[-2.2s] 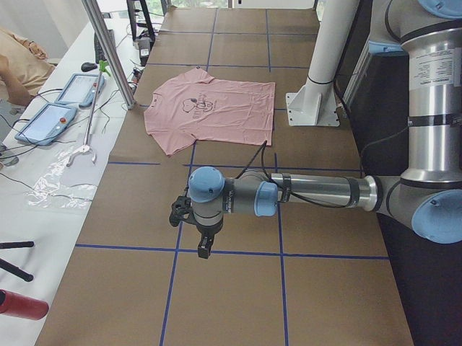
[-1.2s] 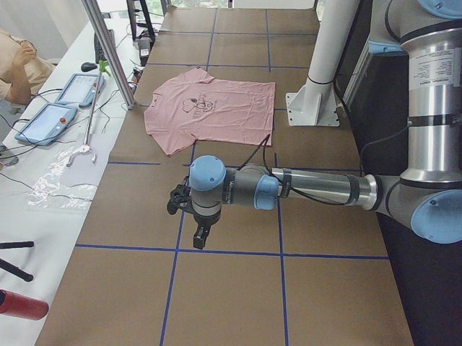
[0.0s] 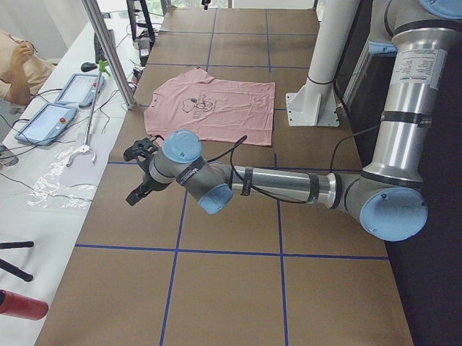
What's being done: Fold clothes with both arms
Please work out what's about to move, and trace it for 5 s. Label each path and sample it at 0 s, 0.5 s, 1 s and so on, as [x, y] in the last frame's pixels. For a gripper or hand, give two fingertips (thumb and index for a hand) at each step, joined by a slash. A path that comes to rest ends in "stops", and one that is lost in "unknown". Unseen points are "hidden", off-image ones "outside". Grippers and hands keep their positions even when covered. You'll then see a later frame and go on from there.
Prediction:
robot's right gripper: [205, 10]/[203, 6] [195, 37]/[195, 31] [192, 57]/[193, 52] [195, 66]/[195, 62] [197, 69]/[197, 65] [197, 70]/[197, 66] [197, 70]/[197, 66] [197, 70]/[197, 68] [192, 70]/[192, 70] [186, 78]/[187, 78] [185, 85]/[186, 82]

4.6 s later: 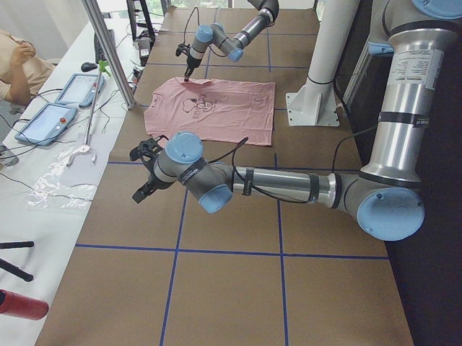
robot's left gripper: [140, 198]/[160, 183] [140, 199]/[160, 183] [150, 191]/[167, 174] [160, 167]/[169, 153] [163, 156]/[168, 145] [166, 155]/[169, 146] [167, 155]/[169, 147] [167, 157]/[169, 149] [168, 154]/[169, 151] [170, 141]/[170, 141] [176, 121]/[176, 120]
robot's right gripper: [186, 80]/[186, 80] [184, 85]/[186, 81] [181, 69]/[184, 62] [189, 34]/[188, 28] [197, 21]/[194, 17] stops

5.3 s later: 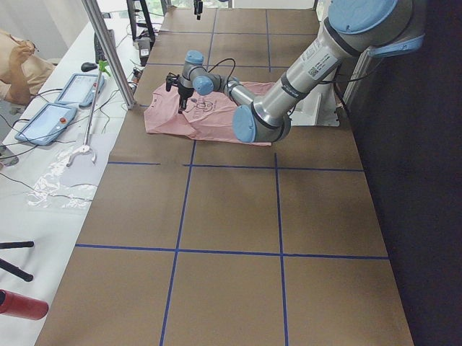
robot's left gripper: [180, 114]/[180, 114] [183, 113]/[185, 105] [198, 114]/[203, 101] [223, 117]/[227, 103] [247, 134]/[249, 120] [260, 146]/[261, 137] [269, 147]/[269, 139] [270, 146]/[270, 141] [270, 145]/[270, 142] [271, 142]/[271, 142] [271, 140]/[271, 139]
robot's right gripper: [198, 21]/[195, 16] [199, 22]/[196, 18] [213, 37]/[212, 32] [246, 59]/[246, 53] [267, 70]/[268, 64] [270, 72]/[271, 66] [270, 72]/[271, 66] [270, 72]/[272, 66] [271, 72]/[272, 66] [272, 74]/[274, 68] [276, 79]/[278, 75]

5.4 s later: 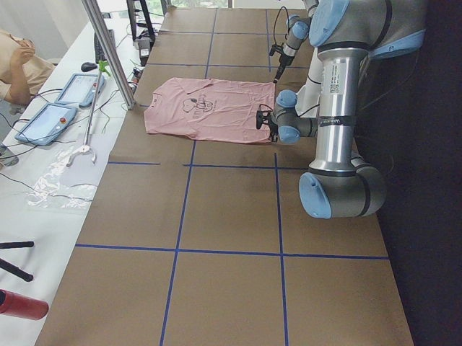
pink printed T-shirt: [212, 110] [212, 110] [212, 110] [212, 110] [212, 110] [212, 110] [215, 109] [225, 106] [228, 107] [226, 111] [224, 113]
person's hand: [30, 53]/[34, 49] [27, 50]/[30, 45] [25, 48]/[26, 42] [23, 46]/[22, 38] [23, 47]/[23, 39] [24, 47]/[24, 40] [24, 47]/[24, 40] [24, 45]/[23, 37] stops
robot's left gripper: [271, 139]/[271, 139] [271, 138]/[271, 138] [271, 138]/[271, 138] [271, 138]/[271, 138] [271, 138]/[271, 137] [271, 137]/[271, 137] [271, 136]/[271, 136] [283, 107]/[283, 107] [295, 83]/[295, 83] [257, 94]/[257, 93] [219, 105]/[219, 105]
robot's right gripper: [275, 83]/[276, 78] [272, 84]/[274, 80] [271, 85]/[273, 81] [271, 84]/[272, 82] [271, 84]/[273, 82] [272, 84]/[273, 82] [272, 82]/[272, 82] [275, 61]/[275, 61] [277, 42]/[277, 42] [253, 49]/[253, 49] [219, 57]/[220, 57]

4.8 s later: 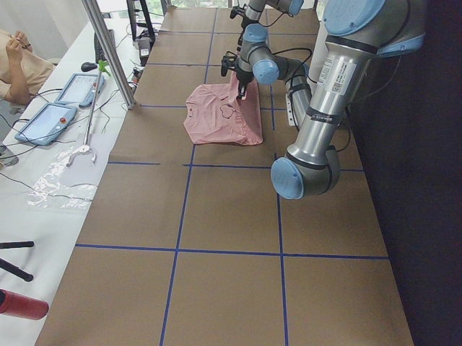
pink printed T-shirt: [225, 112] [223, 113] [220, 114] [218, 115] [218, 115] [218, 115] [218, 115] [218, 115] [216, 118] [212, 122] [209, 126]
person's hand: [20, 43]/[19, 36] [23, 44]/[23, 37] [26, 45]/[27, 37] [28, 45]/[30, 38] stops
robot's left gripper: [236, 99]/[236, 99] [205, 114]/[205, 114] [190, 133]/[190, 132] [192, 137]/[192, 137] [192, 137]/[195, 129] [210, 137]/[215, 122] [239, 140]/[240, 127] [245, 146]/[245, 135] [249, 145]/[250, 137] [247, 142]/[247, 142] [210, 157]/[210, 156]
robot's right gripper: [235, 51]/[235, 51] [210, 64]/[210, 64] [201, 77]/[202, 77] [199, 78]/[199, 78] [198, 79]/[200, 76] [203, 73]/[205, 64] [206, 69]/[208, 61] stops

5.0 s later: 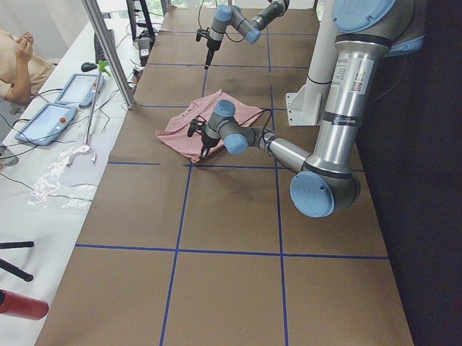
pink printed T-shirt: [209, 126] [196, 134] [186, 141] [186, 141] [186, 141] [186, 141] [186, 141] [186, 140] [188, 138] [203, 126] [210, 120]
person's hand: [30, 43]/[30, 35] [31, 45]/[31, 37] [33, 46]/[32, 39] [34, 47]/[34, 40] [34, 48]/[35, 40] stops
robot's left gripper: [208, 157]/[208, 157] [155, 161]/[155, 161] [140, 165]/[145, 159] [143, 162]/[155, 150] [146, 160]/[157, 148] [146, 161]/[158, 148] [147, 161]/[158, 148] [147, 161]/[158, 148] [148, 160]/[159, 148] [157, 154]/[166, 140] [175, 141]/[183, 127]
robot's right gripper: [206, 69]/[208, 61] [205, 69]/[207, 61] [203, 73]/[207, 66] [200, 93]/[206, 86] [201, 107]/[205, 100] [203, 112]/[206, 106] [205, 114]/[208, 108] [206, 114]/[208, 110] [207, 112]/[207, 112] [216, 101]/[216, 100] [236, 91]/[236, 91]

